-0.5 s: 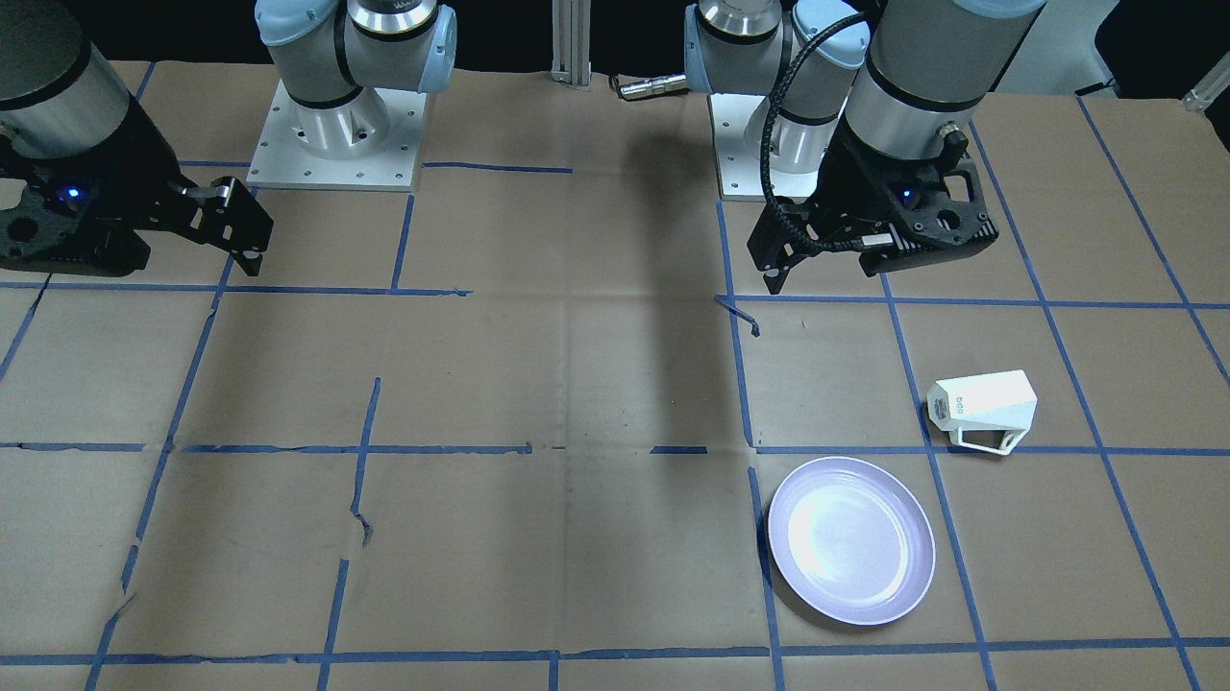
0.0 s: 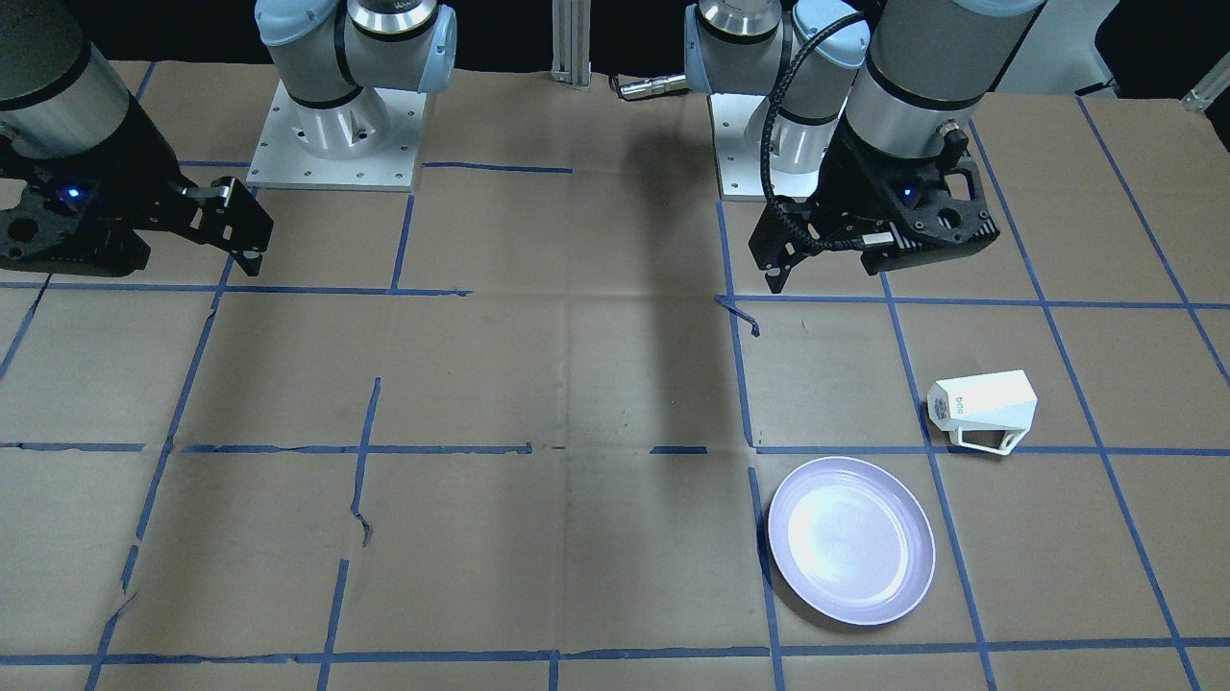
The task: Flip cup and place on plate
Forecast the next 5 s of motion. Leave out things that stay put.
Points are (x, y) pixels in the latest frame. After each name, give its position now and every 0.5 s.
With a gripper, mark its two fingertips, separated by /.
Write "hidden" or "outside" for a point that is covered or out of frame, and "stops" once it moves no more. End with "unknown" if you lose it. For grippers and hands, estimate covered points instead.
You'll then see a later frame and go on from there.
white faceted cup with handle: (982, 407) (982, 407) (982, 407) (982, 407) (982, 407) (982, 407) (982, 407) (997, 398) (1017, 387) (1037, 376) (1034, 384)
robot's left gripper: (861, 270)/(774, 286) (905, 297)/(818, 313) (1096, 343)/(1022, 351) (1212, 334)/(1146, 331) (1171, 357)/(1134, 342) (1083, 388)/(1088, 358) (1027, 404)/(1050, 369) (1006, 410)/(1033, 378) (1007, 402)/(1016, 391) (1044, 379)/(1046, 377) (1111, 322)/(1113, 320)

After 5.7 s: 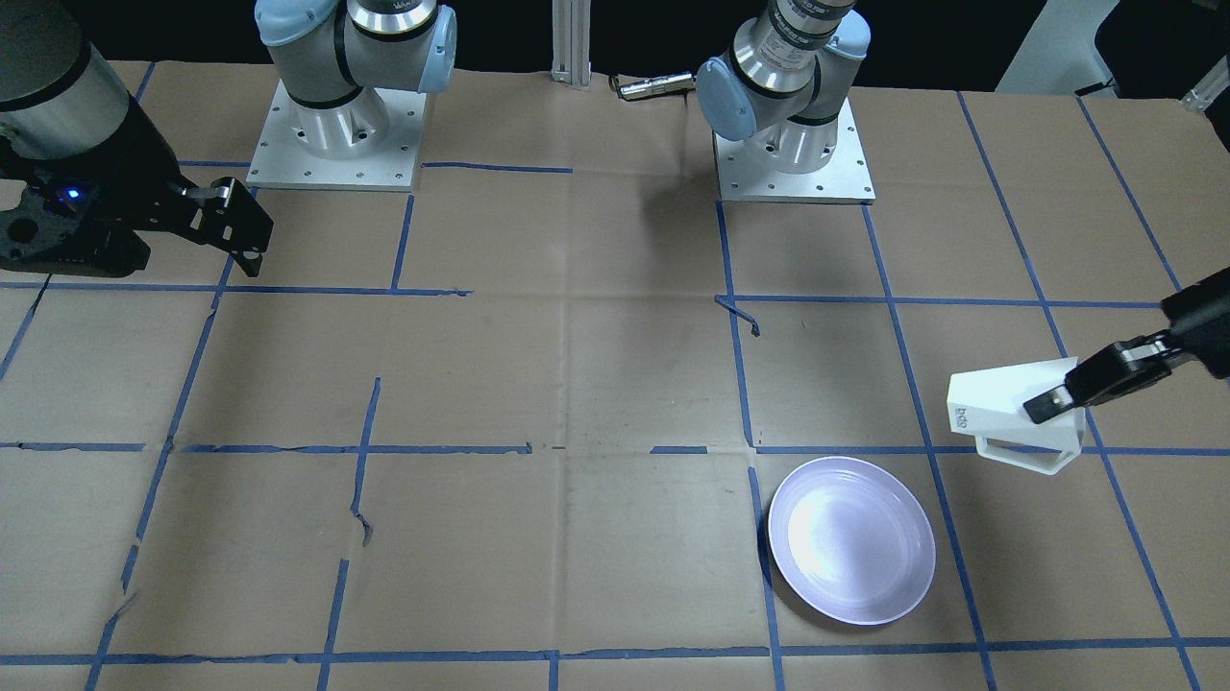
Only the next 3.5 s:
white faceted cup with handle: (1015, 409) (967, 457) (919, 505) (898, 512) (880, 515) (865, 518) stops
robot's left gripper: (1031, 410)/(1030, 410) (923, 459)/(919, 460) (880, 494)/(876, 495) (852, 535)/(848, 536) (847, 531)/(835, 533) (876, 484)/(821, 490) (877, 341)/(794, 346) (837, 259)/(751, 262)

